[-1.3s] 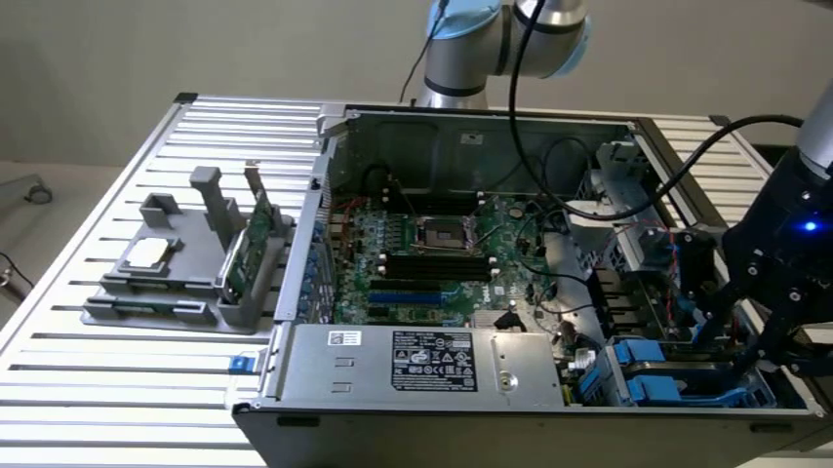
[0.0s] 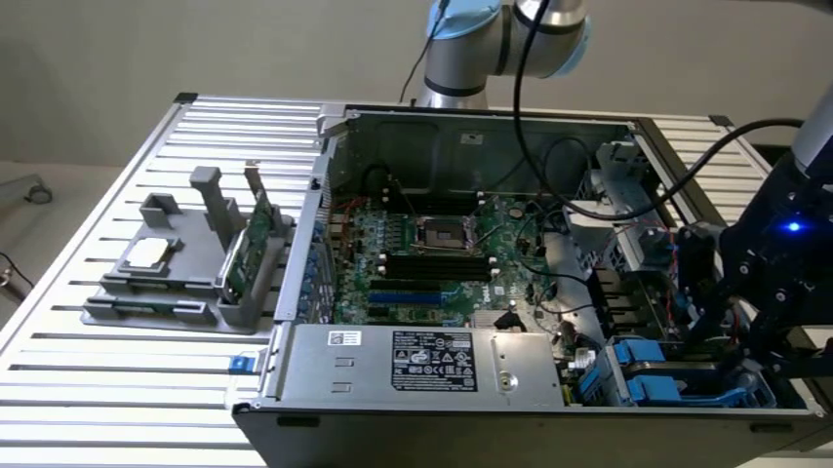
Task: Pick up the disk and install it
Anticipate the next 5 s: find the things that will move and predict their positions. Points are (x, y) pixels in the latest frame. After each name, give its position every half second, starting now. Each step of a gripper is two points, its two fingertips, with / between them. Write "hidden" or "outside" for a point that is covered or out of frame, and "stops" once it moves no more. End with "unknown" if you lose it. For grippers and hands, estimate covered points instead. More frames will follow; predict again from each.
gripper: (726, 371)/(697, 343) (726, 371)/(698, 343) (727, 373)/(699, 345) (730, 373)/(701, 344) (734, 369)/(705, 339) (737, 366)/(709, 337) (736, 366)/(708, 337) (730, 366)/(705, 336) (727, 365)/(704, 335) (734, 365)/(711, 335) (739, 370)/(716, 339)

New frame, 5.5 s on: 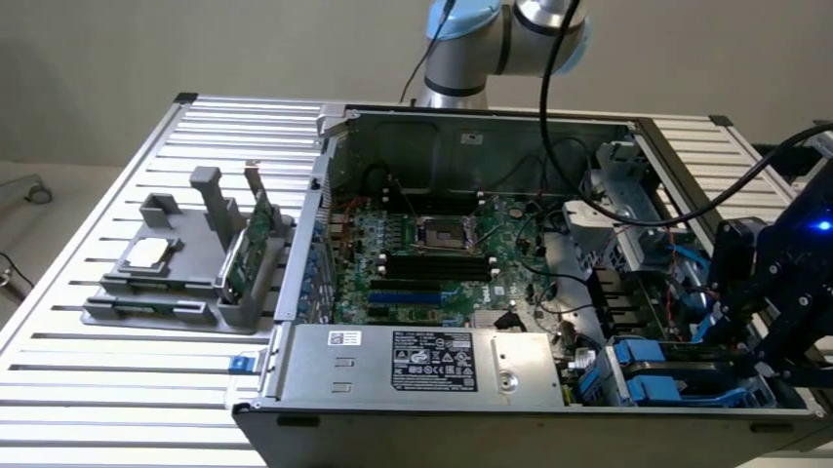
gripper: (739, 373)/(717, 342) (738, 371)/(716, 340) (737, 371)/(716, 341) (730, 365)/(721, 352) (729, 366)/(720, 353) (727, 361)/(721, 351) (729, 356)/(722, 346) (722, 356)/(715, 346) (721, 360)/(715, 349) (719, 356)/(713, 346) (717, 349)/(710, 340)

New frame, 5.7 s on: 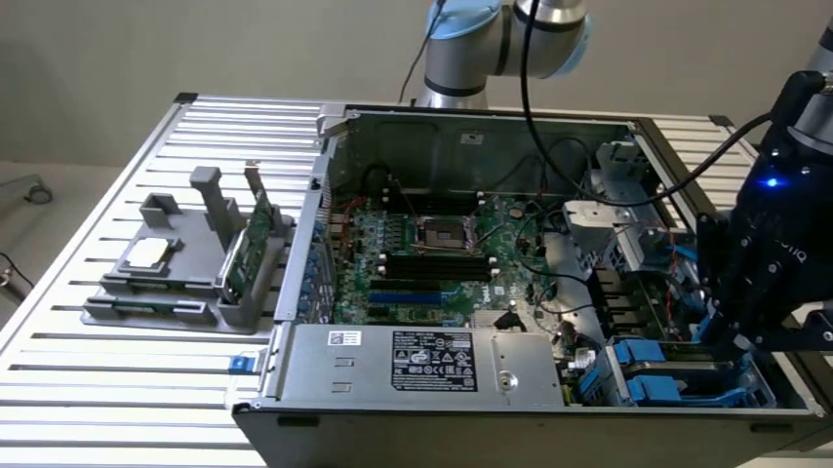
gripper: (724, 354)/(717, 345) (717, 346)/(710, 337) (712, 342)/(705, 334) (719, 346)/(712, 338) (718, 348)/(710, 339) (709, 347)/(702, 339) stops

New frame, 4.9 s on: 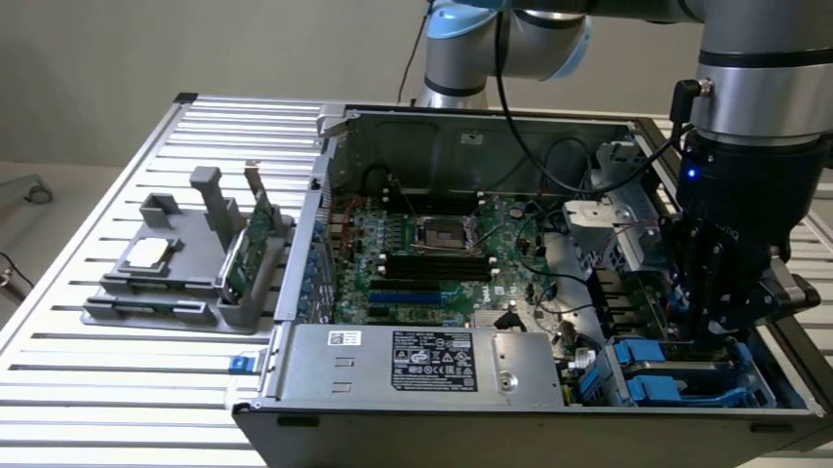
gripper: (707, 346)/(700, 338) (707, 346)/(700, 339) (706, 347)/(699, 340) (705, 348)/(698, 341) (705, 349)/(698, 341) (706, 349)/(699, 342) (708, 351)/(698, 340) (712, 351)/(698, 337) (720, 347)/(705, 333) (728, 345)/(713, 330) (732, 346)/(716, 331)

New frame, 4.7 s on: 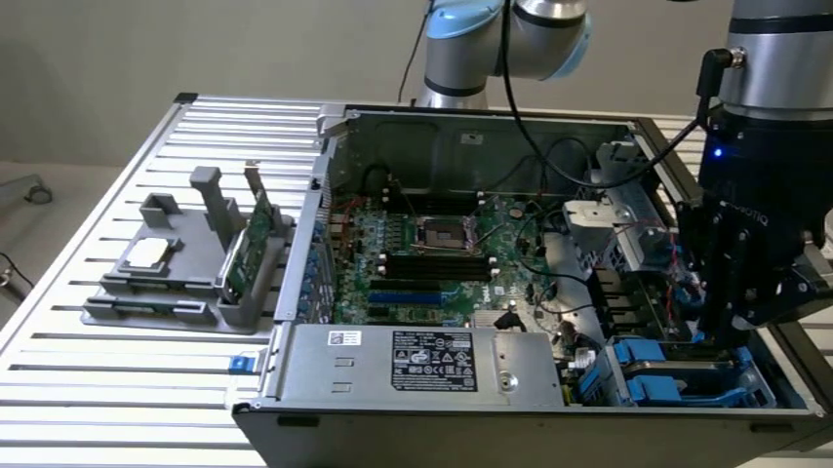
gripper: (730, 345)/(715, 330) (731, 346)/(716, 331) (726, 345)/(711, 329) (719, 343)/(704, 328) (712, 342)/(698, 326) (704, 341)/(690, 326) (697, 341)/(684, 326) (689, 336)/(677, 321) (681, 323)/(670, 309) stops

